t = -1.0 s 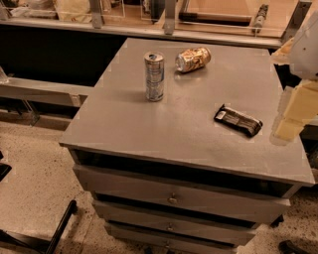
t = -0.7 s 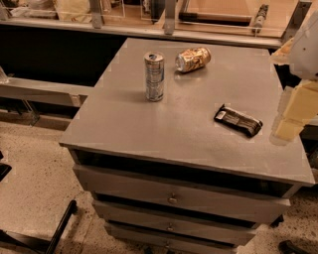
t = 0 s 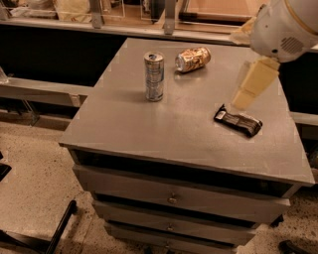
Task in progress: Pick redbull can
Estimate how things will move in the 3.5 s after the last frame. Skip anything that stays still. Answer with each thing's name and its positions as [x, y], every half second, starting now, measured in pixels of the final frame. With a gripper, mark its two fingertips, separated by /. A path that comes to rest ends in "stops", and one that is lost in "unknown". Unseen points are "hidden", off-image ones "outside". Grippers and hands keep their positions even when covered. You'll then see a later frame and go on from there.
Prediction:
robot gripper: [234, 112]/[231, 103] [191, 87]/[186, 77] [168, 79]/[165, 69] [155, 80]/[155, 69] [142, 81]/[145, 69] [142, 76]/[145, 68] [141, 72]/[144, 66] [141, 69]/[144, 64]

